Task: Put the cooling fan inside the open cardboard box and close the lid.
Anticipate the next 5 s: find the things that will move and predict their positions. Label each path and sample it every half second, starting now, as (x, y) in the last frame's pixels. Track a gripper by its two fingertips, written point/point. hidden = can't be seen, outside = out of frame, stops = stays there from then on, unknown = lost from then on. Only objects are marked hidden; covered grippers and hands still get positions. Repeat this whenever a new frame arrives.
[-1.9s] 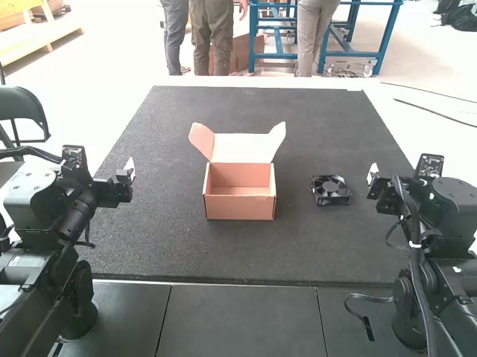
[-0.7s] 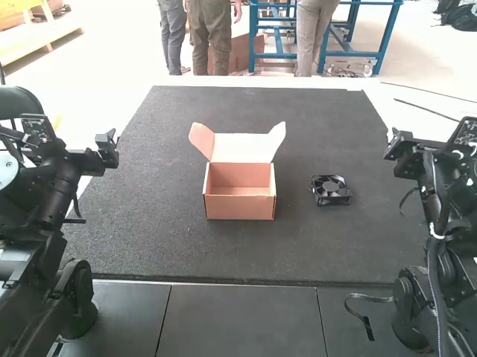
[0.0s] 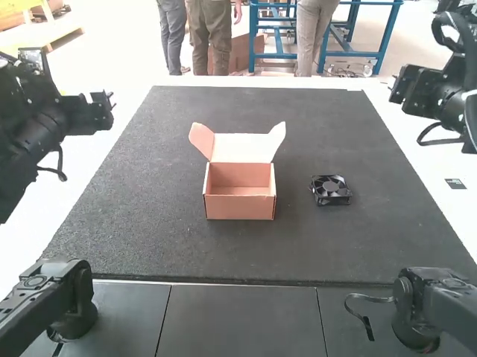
black cooling fan: (330, 190) (330, 190) (330, 190) (330, 190) (330, 190) (330, 190) (330, 190) (331, 189) (331, 189) (332, 188) (332, 180)
robot's left gripper: (67, 96)/(113, 93) (86, 120)/(128, 117) (104, 122)/(143, 119) (124, 132)/(161, 132) (124, 137)/(161, 135) (113, 137)/(151, 133) stops
robot's right gripper: (396, 83)/(443, 89) (380, 110)/(423, 116) (360, 136)/(397, 140) (359, 156)/(391, 156) (350, 166)/(380, 166) (347, 175)/(375, 176) (344, 184)/(372, 184) (343, 181)/(371, 182) (346, 189)/(367, 190) (346, 188)/(346, 188) (346, 181)/(346, 181)

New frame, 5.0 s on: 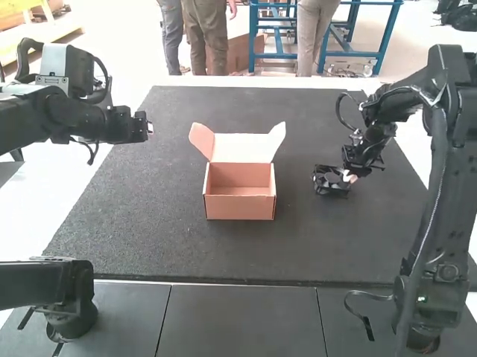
black cooling fan: (332, 180) (296, 150) (259, 127) (245, 141) (240, 159) (240, 171) (244, 188) (247, 193) stops
robot's left gripper: (114, 135)/(151, 130) (114, 135)/(151, 131) (112, 138)/(150, 137) (110, 138)/(148, 137) (108, 137)/(146, 137) (106, 131)/(145, 131) (106, 129)/(145, 129) (109, 131)/(147, 131) (123, 137)/(158, 135) (140, 127)/(172, 126) (152, 125)/(184, 125)
robot's right gripper: (346, 181)/(346, 181) (336, 142)/(336, 142) (280, 130)/(280, 130) (263, 146)/(263, 146) (259, 158)/(259, 158) (257, 170)/(257, 170) (255, 175)/(258, 175) (220, 128)/(251, 133) (253, 110)/(284, 113) (261, 106)/(290, 107) (264, 115)/(293, 115)

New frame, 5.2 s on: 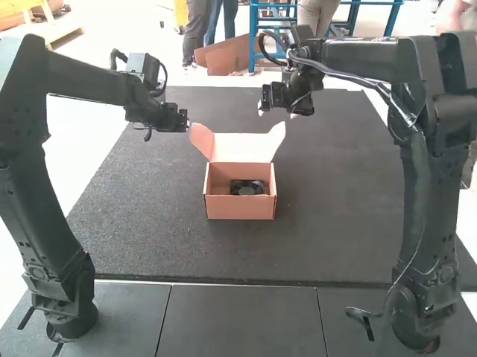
robot's left gripper: (156, 127)/(187, 126) (169, 129)/(199, 128) (169, 127)/(199, 126) (169, 128)/(199, 127) (176, 124)/(206, 124) (182, 131)/(213, 132) (178, 127)/(209, 127) (179, 139)/(211, 141) (175, 143)/(208, 145) (178, 149)/(210, 152) (176, 156)/(208, 160)
robot's right gripper: (263, 112)/(291, 114) (265, 120)/(292, 122) (275, 124)/(285, 125) (280, 126)/(281, 126) (279, 126)/(279, 126) (275, 124)/(275, 124) (276, 131)/(276, 131) (276, 137)/(276, 137) (275, 146)/(275, 146) (277, 157)/(277, 157) (273, 168)/(273, 168)

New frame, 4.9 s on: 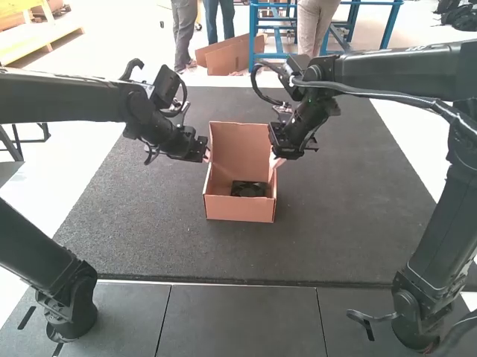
cardboard box with hinged lid: (240, 173) (239, 176) (240, 179) (240, 180) (240, 180) (240, 180) (240, 181) (240, 186) (240, 191) stops
robot's left gripper: (176, 154)/(208, 158) (172, 162)/(205, 166) (165, 159)/(199, 163) (151, 137)/(186, 139) (156, 103)/(191, 104) (191, 100)/(225, 103) (208, 121)/(240, 127) (210, 148)/(241, 157) (205, 165)/(235, 176) (194, 160)/(223, 176) (185, 162)/(214, 180)
robot's right gripper: (273, 164)/(273, 164) (272, 176)/(272, 176) (277, 185)/(277, 185) (256, 166)/(283, 165) (284, 105)/(315, 106) (318, 106)/(353, 107) (333, 105)/(369, 109) (334, 107)/(370, 111) (332, 110)/(368, 115) (332, 112)/(368, 116) (334, 113)/(370, 118)

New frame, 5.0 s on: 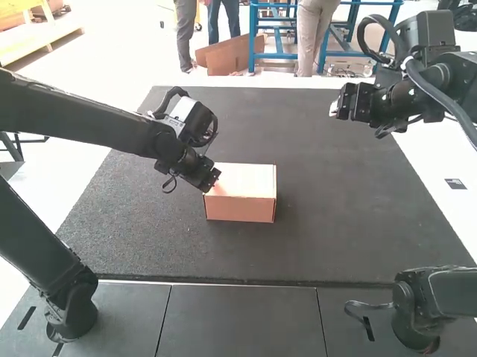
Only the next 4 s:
robot's left gripper: (185, 162)/(214, 180) (183, 115)/(216, 131) (158, 88)/(195, 94) (137, 115)/(174, 122) (121, 141)/(160, 149) (126, 163)/(163, 171) (95, 163)/(136, 165) (89, 163)/(131, 164) unknown
robot's right gripper: (334, 113)/(370, 118) (335, 105)/(371, 111) (341, 84)/(379, 88) (361, 111)/(402, 110) (359, 134)/(399, 131) (360, 155)/(399, 150) (365, 162)/(406, 158) (371, 173)/(413, 170) unknown

